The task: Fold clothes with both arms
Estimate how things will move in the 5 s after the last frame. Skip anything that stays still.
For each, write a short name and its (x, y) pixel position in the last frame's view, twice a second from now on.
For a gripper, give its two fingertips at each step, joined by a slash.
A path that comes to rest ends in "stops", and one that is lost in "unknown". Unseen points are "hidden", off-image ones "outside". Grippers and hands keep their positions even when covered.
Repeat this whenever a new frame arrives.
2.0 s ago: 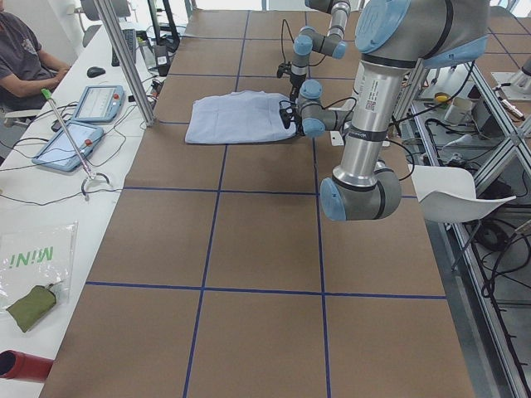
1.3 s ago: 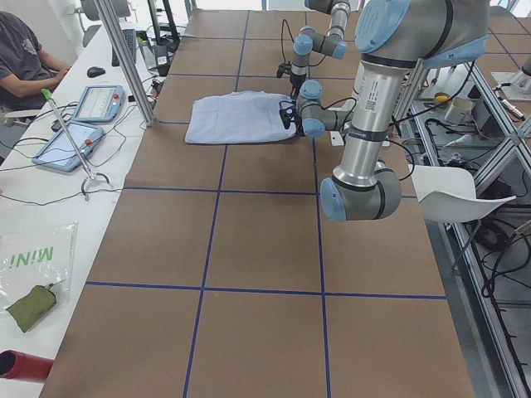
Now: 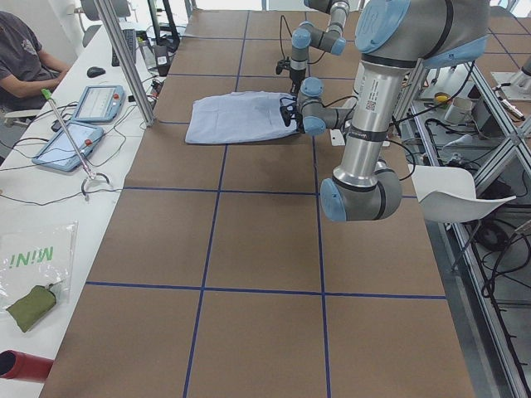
light blue shirt: (241, 118) (249, 120) (260, 123) (275, 125) (284, 128) (283, 130) (282, 132) (279, 135) (272, 138) (270, 136) (268, 135)
robot's left gripper: (298, 130)/(298, 130) (305, 117)/(305, 116) (323, 111)/(323, 111) (340, 108)/(340, 107) (348, 104)/(347, 104) (346, 103)/(346, 103) (317, 106)/(317, 105) (277, 124)/(277, 124) (256, 136)/(256, 136) (246, 140)/(246, 140) (243, 144)/(243, 144)
robot's right gripper: (295, 100)/(295, 100) (300, 94)/(300, 94) (312, 89)/(312, 89) (327, 84)/(327, 84) (336, 78)/(336, 78) (332, 77)/(332, 77) (313, 82)/(313, 82) (284, 88)/(284, 88) (261, 95)/(262, 94) (249, 97)/(249, 97) (243, 102)/(244, 101)

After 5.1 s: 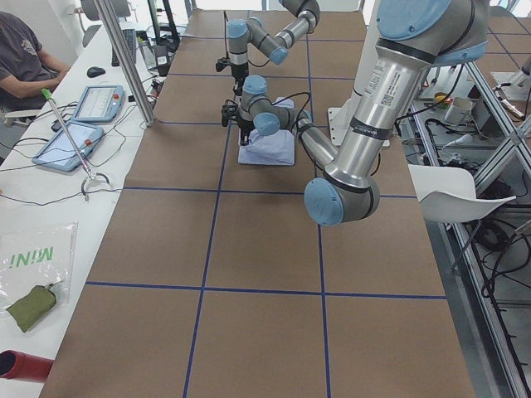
robot's left gripper: (242, 145)/(243, 145) (240, 149)/(240, 138) (231, 150)/(231, 133) (223, 154)/(225, 136) (210, 163)/(214, 146) stops
robot's right gripper: (243, 102)/(243, 102) (239, 103)/(243, 98) (240, 107)/(247, 99) (246, 123)/(250, 112) (246, 135)/(248, 123) (236, 139)/(236, 127) (223, 135)/(224, 123) (235, 128)/(236, 116) (252, 128)/(259, 117) (266, 135)/(274, 124) (274, 139)/(283, 128)

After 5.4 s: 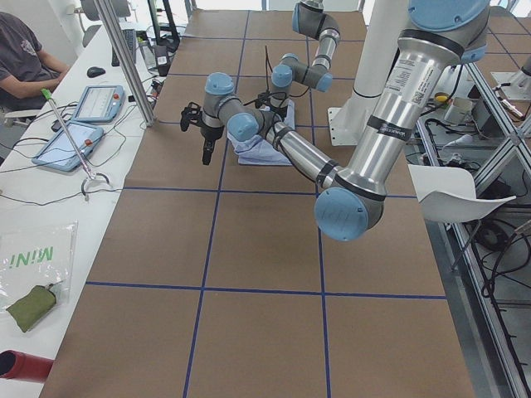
robot's right gripper: (272, 138)/(280, 127) (260, 132)/(268, 121) (255, 130)/(263, 119) (255, 130)/(262, 120) (258, 128)/(261, 124) (261, 124)/(263, 122) (265, 124)/(265, 124) (257, 119)/(257, 119) (242, 114)/(242, 114) (234, 112)/(234, 112) (227, 108)/(229, 105)

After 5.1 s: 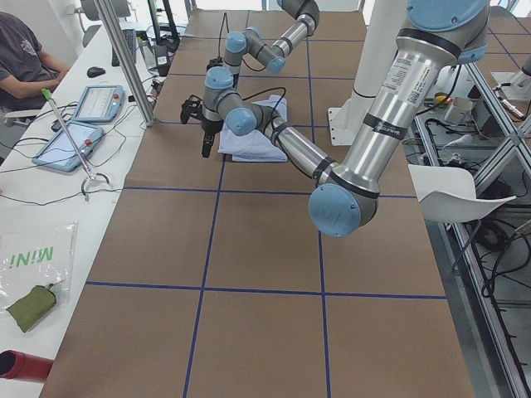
robot's left gripper: (206, 157)/(211, 139) (204, 156)/(209, 138) (192, 182)/(203, 165) (183, 238)/(199, 217) (182, 265)/(198, 241) (199, 287)/(213, 261) (212, 294)/(224, 267) (217, 300)/(230, 271) stops
robot's right gripper: (224, 105)/(228, 100) (220, 71)/(224, 60) (229, 37)/(229, 26) (243, 21)/(241, 12) (249, 16)/(248, 8) (253, 15)/(253, 7) (258, 14)/(260, 6) (261, 11)/(263, 4) (264, 10)/(266, 3) stops

